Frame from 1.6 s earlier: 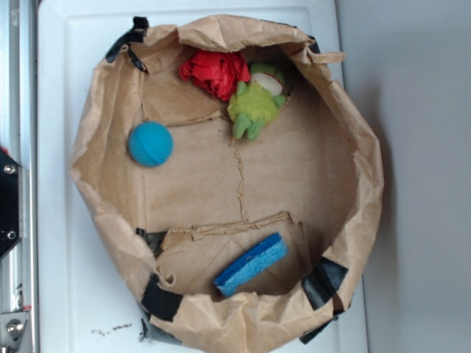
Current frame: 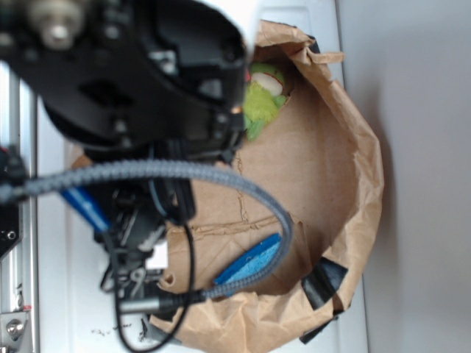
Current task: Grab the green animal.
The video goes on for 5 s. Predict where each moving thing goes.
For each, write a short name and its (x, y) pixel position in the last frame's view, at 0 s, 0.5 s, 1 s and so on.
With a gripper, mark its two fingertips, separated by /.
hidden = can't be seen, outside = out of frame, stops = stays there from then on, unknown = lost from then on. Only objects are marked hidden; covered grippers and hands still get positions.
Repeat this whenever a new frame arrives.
blue ball: hidden (187, 142) (187, 142) (187, 142) (187, 142) (191, 142) (195, 142) (211, 139) (209, 139) stops
robot's right gripper: (145, 139)/(150, 251) (236, 120)/(241, 209) (274, 129)/(279, 203) (272, 130)/(283, 199) (274, 125)/(286, 193) (258, 103)/(269, 169) (284, 89)/(298, 150) (301, 99)/(313, 142) (275, 106)/(284, 150) (237, 70)/(249, 141) (251, 65)/(263, 129)

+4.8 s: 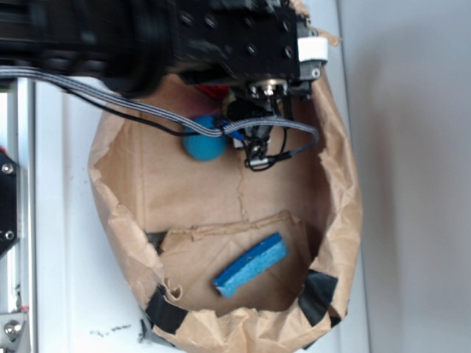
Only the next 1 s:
robot's right gripper: (242, 62)/(254, 129) (261, 68)/(271, 129) (263, 93)/(271, 131)

